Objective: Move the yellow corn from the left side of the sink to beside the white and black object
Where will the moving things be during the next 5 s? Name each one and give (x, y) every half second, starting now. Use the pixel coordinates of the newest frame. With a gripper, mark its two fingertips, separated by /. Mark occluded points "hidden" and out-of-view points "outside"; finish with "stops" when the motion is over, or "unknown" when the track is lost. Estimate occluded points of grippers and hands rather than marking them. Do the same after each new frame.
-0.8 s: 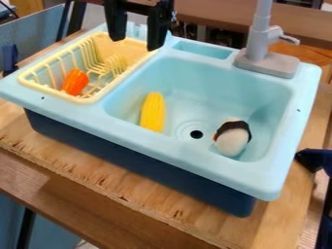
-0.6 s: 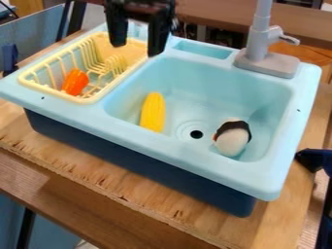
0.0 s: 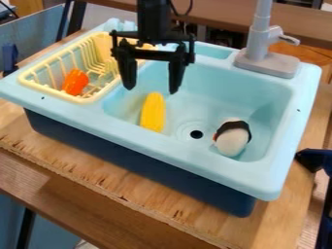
yellow corn: (153, 113) (153, 113) (154, 109) (156, 97) (158, 86) (173, 96) (178, 114) (183, 123) (188, 127) (189, 130) (189, 130)
black robot gripper: (130, 89)/(173, 94) (128, 102)/(170, 106) (129, 107)/(168, 111) (134, 100)/(169, 107) (139, 92)/(169, 102) (153, 103)/(181, 114) (157, 120)/(182, 132) (163, 127)/(185, 141) (168, 130)/(189, 145) (164, 115)/(187, 130) (155, 84)/(179, 98)

